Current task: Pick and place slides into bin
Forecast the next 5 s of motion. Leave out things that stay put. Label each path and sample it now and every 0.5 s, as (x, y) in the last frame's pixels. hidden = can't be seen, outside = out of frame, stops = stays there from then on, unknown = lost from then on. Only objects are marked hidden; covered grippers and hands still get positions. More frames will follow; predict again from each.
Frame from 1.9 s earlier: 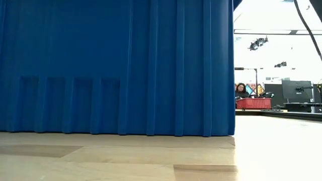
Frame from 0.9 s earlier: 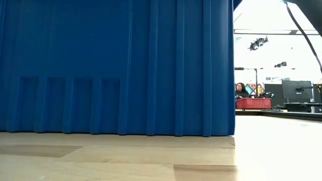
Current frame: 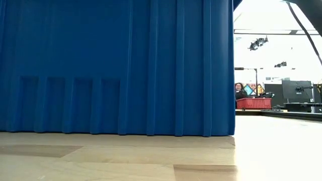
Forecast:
dark gray bagged slides: hidden hidden hidden hidden hidden hidden hidden hidden (305, 3) (306, 4) (310, 11)

